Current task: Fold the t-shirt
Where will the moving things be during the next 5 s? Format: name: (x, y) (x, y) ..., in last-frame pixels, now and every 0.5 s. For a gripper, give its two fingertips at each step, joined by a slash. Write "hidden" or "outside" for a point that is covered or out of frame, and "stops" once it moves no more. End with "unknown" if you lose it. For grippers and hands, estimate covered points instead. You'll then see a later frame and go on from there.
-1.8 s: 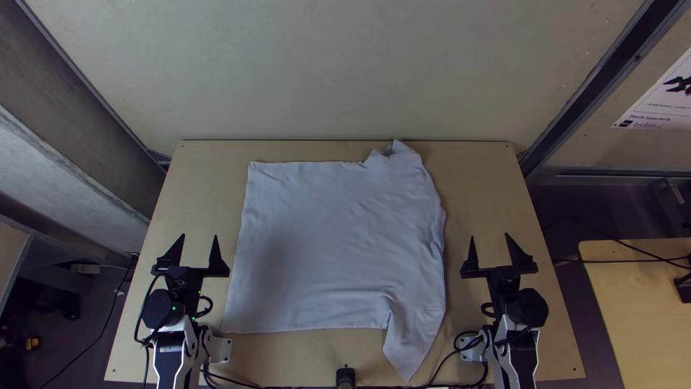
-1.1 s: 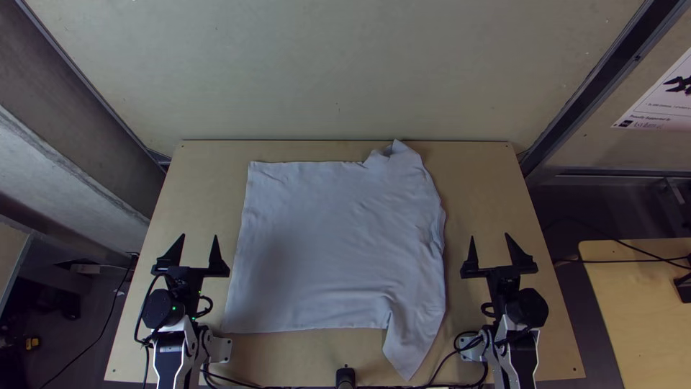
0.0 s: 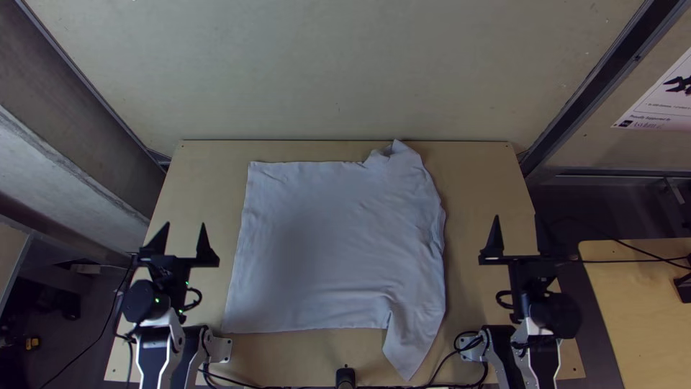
robot's left gripper: (170, 221)/(209, 223) (154, 162)/(196, 165) (181, 143)/(216, 145) (213, 147)/(242, 147) (230, 154)/(256, 154) (233, 162)/(259, 164) (238, 163)/(263, 165) (238, 163)/(263, 165) (234, 164)/(259, 165) (236, 159)/(262, 161) (231, 145)/(256, 141)
robot's right gripper: (494, 214)/(536, 213) (504, 156)/(550, 155) (484, 117)/(523, 118) (452, 119)/(485, 119) (441, 132)/(469, 137) (438, 135)/(465, 142) (420, 151)/(445, 158) (406, 144)/(427, 153) (398, 146)/(419, 155) (405, 140)/(426, 150) (410, 133)/(430, 143)

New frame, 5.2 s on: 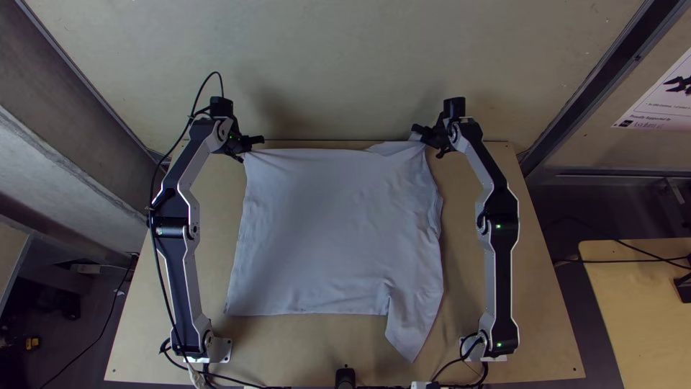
light grey t-shirt: (340, 237) (340, 238) (340, 244) (340, 251) stops
robot's left gripper: (231, 150)/(256, 146) (228, 158)/(255, 153) (225, 176)/(252, 173) (230, 191)/(256, 189) (225, 199)/(251, 196) (210, 190)/(239, 188) (192, 238)/(225, 242) (203, 294)/(231, 308) (206, 298)/(232, 313) (213, 302)/(237, 318) (218, 303)/(241, 319)
robot's right gripper: (411, 133)/(432, 142) (415, 143)/(438, 152) (413, 165)/(437, 172) (417, 195)/(441, 202) (423, 200)/(447, 207) (451, 187)/(479, 197) (465, 212)/(497, 221) (447, 241)/(476, 257) (441, 256)/(470, 269) (438, 276)/(469, 287) (430, 306)/(462, 313)

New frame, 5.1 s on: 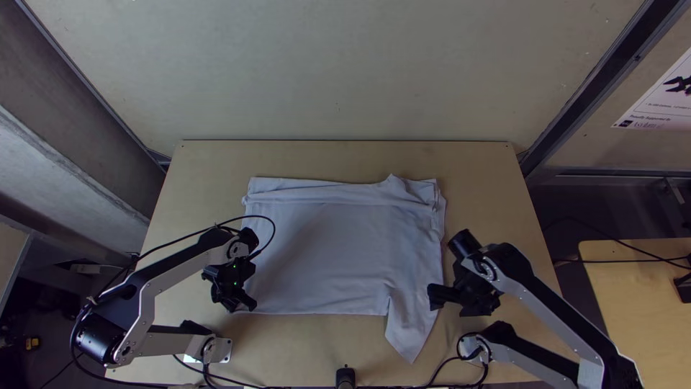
light grey t-shirt: (340, 252) (340, 252) (341, 250) (342, 245) (343, 233) (343, 221) (342, 215) stops
robot's left gripper: (218, 302)/(242, 319) (219, 301)/(243, 317) (218, 299)/(243, 314) (217, 277)/(243, 288) (210, 262)/(237, 272) (215, 223)/(242, 233) (223, 199)/(249, 207) (229, 191)/(254, 198) (232, 192)/(257, 198) (227, 195)/(248, 191) (227, 203)/(241, 196)
robot's right gripper: (428, 309)/(460, 314) (413, 321)/(444, 321) (411, 320)/(442, 319) (421, 286)/(452, 292) (430, 263)/(460, 270) (430, 228)/(458, 235) (422, 197)/(450, 204) (420, 193)/(445, 201) (431, 190)/(456, 196) (454, 171)/(483, 179) (467, 151)/(498, 161)

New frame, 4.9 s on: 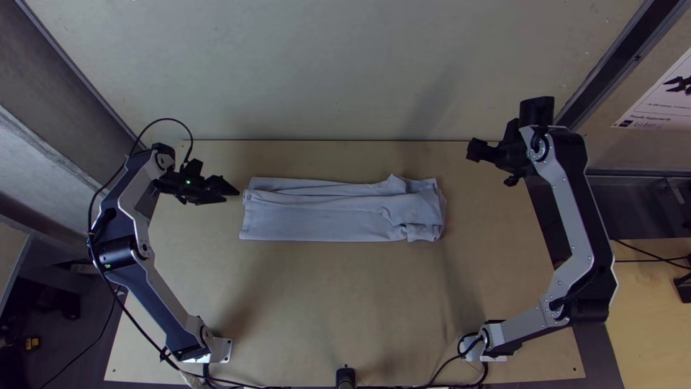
light grey t-shirt: (342, 211) (345, 211) (348, 211) (341, 211) (295, 210) (278, 208) (268, 206) (289, 207) (298, 207) stops
robot's left gripper: (224, 201)/(239, 194) (239, 208)/(250, 200) (276, 205)/(291, 201) (272, 203)/(295, 205) (213, 201)/(240, 203) (166, 186)/(196, 196) (203, 168)/(231, 186) (258, 170)/(282, 190) (326, 193)/(351, 200) (341, 186)/(365, 182) (268, 133)/(299, 136)
robot's right gripper: (466, 154)/(497, 163) (466, 149)/(496, 159) (458, 156)/(488, 164) (455, 173)/(485, 181) (455, 175)/(484, 184) (456, 178)/(485, 188) (463, 183)/(492, 193) (468, 191)/(497, 202) (468, 197)/(496, 208) (457, 198)/(485, 207) (485, 139)/(521, 144)

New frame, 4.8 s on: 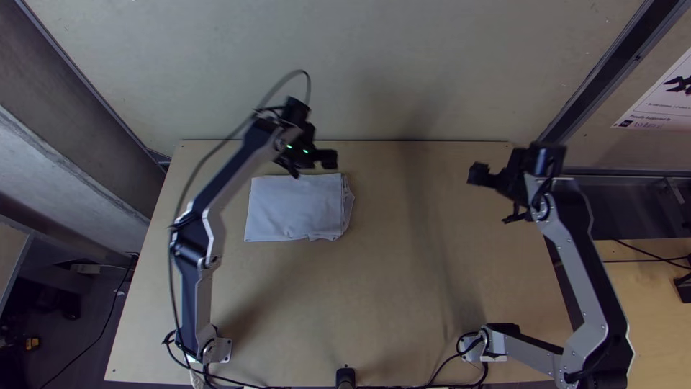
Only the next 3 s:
robot's left gripper: (311, 166)/(338, 167) (200, 114)/(238, 116) (123, 153)/(173, 155) (131, 219)/(178, 217) (175, 231)/(212, 231) (175, 242)/(210, 239) unknown
robot's right gripper: (467, 167)/(498, 175) (515, 116)/(559, 119) (572, 159)/(634, 159) (538, 229)/(594, 230) (489, 225)/(528, 226) (485, 235)/(521, 237) unknown

